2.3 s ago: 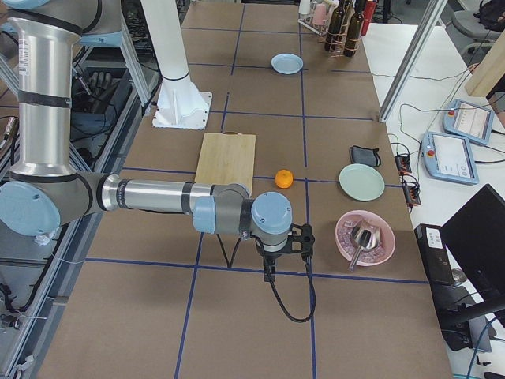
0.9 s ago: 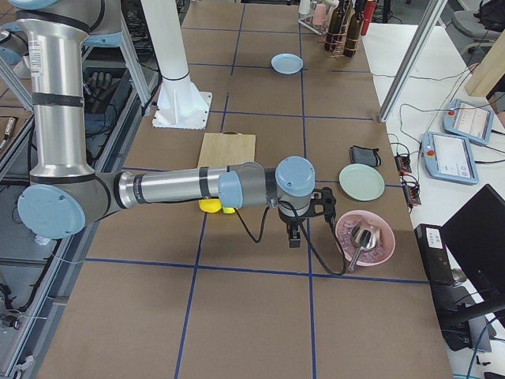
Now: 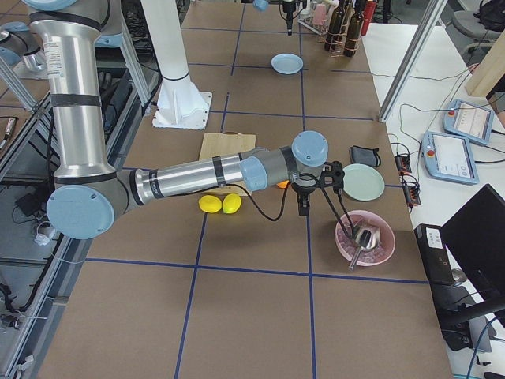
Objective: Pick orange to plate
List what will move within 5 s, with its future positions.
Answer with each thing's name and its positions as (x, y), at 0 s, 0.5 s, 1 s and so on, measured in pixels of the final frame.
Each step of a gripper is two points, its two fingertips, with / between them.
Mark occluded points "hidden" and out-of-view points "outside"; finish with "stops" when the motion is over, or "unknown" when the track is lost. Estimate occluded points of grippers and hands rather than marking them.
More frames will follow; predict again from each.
light blue plate: (287, 64) (287, 64) (287, 64) (287, 64) (289, 64) (301, 59) (297, 72) (287, 91) (278, 109) (276, 113) (277, 114)
robot's left gripper: (288, 30)/(287, 36) (283, 45)/(285, 52) (282, 53)/(283, 59) (282, 57)/(283, 60) (282, 56)/(282, 56) (292, 47)/(292, 48) (288, 73)/(288, 73) (275, 96)/(275, 96) (268, 101)/(269, 101) (271, 88)/(277, 93) (279, 72)/(285, 78)
robot's right gripper: (300, 185)/(302, 210) (301, 177)/(301, 202) (302, 174)/(303, 198) (303, 173)/(304, 197) (303, 172)/(303, 196) (302, 171)/(302, 195) (299, 165)/(299, 187) (296, 157)/(295, 177) (295, 156)/(294, 176) (291, 157)/(290, 176) (283, 164)/(283, 181)

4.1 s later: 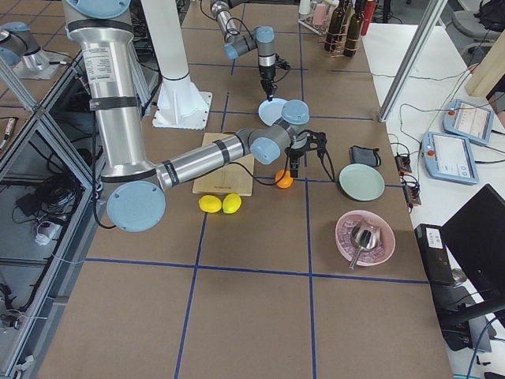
orange: (284, 179) (284, 179) (284, 179) (284, 179) (284, 177) (284, 168) (283, 146) (282, 123) (280, 110) stops
robot's left gripper: (268, 100)/(269, 101) (273, 85)/(279, 90) (280, 71)/(285, 77) (281, 69)/(286, 75) (281, 68)/(287, 74) (289, 60)/(293, 67) (302, 37)/(302, 45) (303, 11)/(299, 21) (296, 4)/(290, 14) outside/(290, 9) outside
robot's right gripper: (295, 156)/(294, 176) (289, 158)/(289, 176) (282, 165)/(283, 182) (282, 170)/(283, 186) (284, 173)/(285, 188) (285, 166)/(285, 179) (288, 133)/(288, 146) (283, 111)/(282, 122) (280, 105)/(279, 115) (279, 103)/(278, 116) (285, 91)/(284, 104)

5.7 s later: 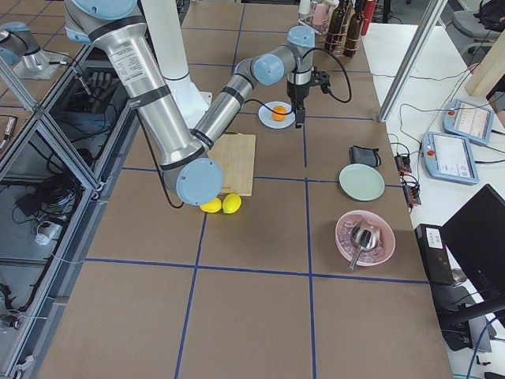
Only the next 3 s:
robot's right gripper: (293, 111)/(297, 126) (294, 148)/(301, 168) (286, 194)/(293, 218) (276, 227)/(283, 254) (275, 246)/(280, 275) (271, 250)/(275, 279) (272, 249)/(274, 279)

